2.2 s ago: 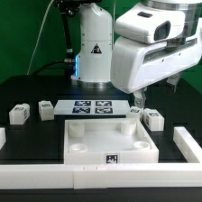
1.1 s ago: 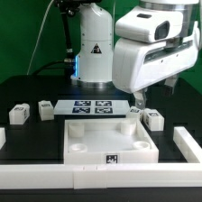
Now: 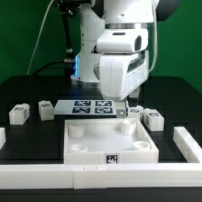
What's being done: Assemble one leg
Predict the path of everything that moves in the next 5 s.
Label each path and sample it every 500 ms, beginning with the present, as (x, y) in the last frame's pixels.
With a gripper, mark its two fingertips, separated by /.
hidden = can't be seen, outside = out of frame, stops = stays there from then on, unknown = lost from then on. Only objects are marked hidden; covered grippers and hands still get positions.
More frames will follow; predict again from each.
white square tabletop: (109, 143) (109, 143) (109, 143) (109, 143) (109, 143) (110, 142) (117, 144) (132, 146) (141, 147) (140, 148) (140, 148)
gripper: (123, 116)/(132, 107) (108, 124)/(105, 114) (109, 127)/(107, 117) (109, 134)/(104, 123) (107, 130)/(105, 126) (106, 128)/(106, 127) (110, 130)/(110, 129) (131, 134)/(130, 133) (140, 134)/(140, 133) (140, 135)/(140, 132) (141, 139)/(139, 128)

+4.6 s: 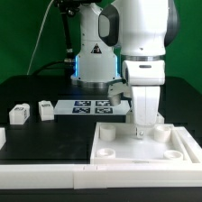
gripper: (141, 136)/(139, 131) (141, 139)/(139, 128) (145, 126)/(145, 116) (147, 118)/(148, 109) (143, 117)/(162, 111) (145, 115)/(171, 112) (144, 113)/(170, 109) (142, 114)/(168, 111) (142, 118)/(168, 115) (140, 120)/(165, 117) (144, 121)/(160, 120)

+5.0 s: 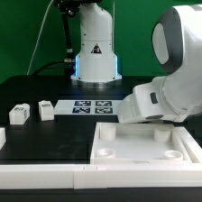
white table leg with tags: (154, 120) (155, 114) (156, 109) (157, 100) (159, 99) (162, 98) (162, 99) (170, 105) (181, 113) (183, 111) (185, 108)
gripper: (144, 121)/(160, 120) (146, 121)/(157, 120) (147, 111)/(159, 109) (149, 100)/(161, 99) (152, 105)/(165, 104) (153, 98)/(166, 97) (155, 99)/(168, 98) (158, 100)/(172, 99) (171, 114)/(186, 112) stops

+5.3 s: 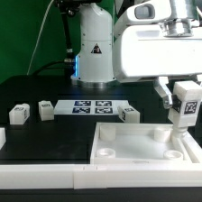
white table leg with tags: (185, 108) (184, 112) (181, 120) (179, 126) (177, 132) (177, 136) stops
gripper: (172, 113)/(188, 111) (174, 112)/(190, 111) (172, 118)/(188, 117) (170, 125)/(186, 123) (168, 130)/(184, 129) (167, 136)/(182, 135) (167, 137)/(184, 135) (159, 138)/(192, 134) (162, 123)/(197, 120) (160, 127)/(195, 122) (159, 127)/(194, 121)

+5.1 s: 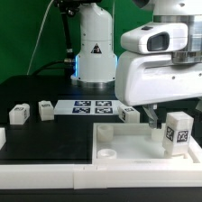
white square tabletop: (139, 149) (140, 149) (141, 150) (144, 150) stops
white table leg with tags: (178, 137) (179, 137) (180, 137) (181, 138) stops
gripper: (159, 127)/(194, 122) (169, 126)/(185, 123) (170, 125)/(189, 125) (173, 124)/(190, 128) (173, 123)/(192, 129) (167, 123)/outside (161, 127)/(200, 125) (165, 130)/(194, 124) (173, 127)/(191, 126) (174, 126)/(192, 129) (176, 125)/(189, 131)

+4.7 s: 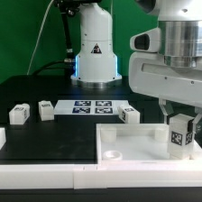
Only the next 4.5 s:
gripper: (174, 126)/(190, 130) (171, 124)/(195, 133) (165, 125)/outside (163, 130)/(200, 126) (164, 131)/(199, 125) (173, 129)/(190, 127) (172, 128)/(191, 130) (176, 127)/(190, 132) (171, 124)/(194, 135) (165, 126)/outside

